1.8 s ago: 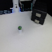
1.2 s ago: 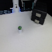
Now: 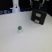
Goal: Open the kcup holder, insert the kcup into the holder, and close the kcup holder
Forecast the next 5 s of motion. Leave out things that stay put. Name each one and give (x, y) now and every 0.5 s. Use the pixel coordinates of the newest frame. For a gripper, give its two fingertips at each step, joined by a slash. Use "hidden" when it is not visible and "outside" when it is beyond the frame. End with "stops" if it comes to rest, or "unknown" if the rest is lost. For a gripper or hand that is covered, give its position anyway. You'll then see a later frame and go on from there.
black k-cup holder drawer with silver handle: (39, 14) (39, 14) (39, 14) (39, 14) (39, 14) (39, 14) (39, 15) (39, 16) (38, 17) (38, 17) (38, 18)
robot gripper with teal finger pads: (32, 7)/(39, 9) (34, 10)/(41, 11) (35, 12)/(42, 14) (35, 15)/(41, 16) (36, 15)/(41, 17) (36, 16)/(41, 17) (35, 17)/(41, 19) (35, 19)/(40, 20) (34, 20)/(40, 22) (34, 21)/(40, 23) (33, 22)/(39, 24)

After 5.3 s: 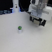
black k-cup holder drawer with silver handle: (38, 18) (38, 19) stops
robot gripper with teal finger pads: (33, 22)/(39, 25) (32, 24)/(39, 27) (32, 24)/(39, 27) (32, 23)/(39, 27) (31, 22)/(38, 26) (30, 20)/(35, 26) (28, 19)/(32, 27) (25, 20)/(28, 28) (23, 21)/(25, 29) (20, 24)/(21, 31) (19, 26)/(20, 33)

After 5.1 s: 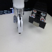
white k-cup with green lid: (19, 29) (19, 30) (21, 25) (25, 19) (28, 13) (32, 8) (35, 8) (37, 10) (40, 12) (39, 13) (39, 13)
robot gripper with teal finger pads: (19, 26)/(20, 33) (19, 28)/(20, 32) (20, 24)/(22, 27) (23, 18)/(26, 21) (27, 12)/(30, 14) (30, 7)/(34, 9) (33, 7)/(37, 9) (36, 8)/(40, 10) (38, 10)/(42, 12) (37, 11)/(41, 13) (37, 12)/(41, 13)

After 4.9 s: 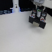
black k-cup holder drawer with silver handle: (38, 19) (38, 19) (38, 19) (38, 19) (38, 19) (38, 19) (38, 19) (38, 19) (38, 19) (38, 18) (39, 16)
white k-cup with green lid: (39, 13) (39, 14) (38, 15) (38, 16) (38, 16) (38, 16) (38, 17) hidden hidden hidden hidden
robot gripper with teal finger pads: (37, 12)/(41, 13) (37, 12)/(41, 14) (36, 13)/(40, 15) (36, 13)/(41, 15) (35, 13)/(42, 15) (34, 13)/(43, 15) (33, 16)/(43, 19) (33, 23)/(43, 26) (35, 24)/(42, 26) (36, 24)/(42, 24) (38, 23)/(43, 22)

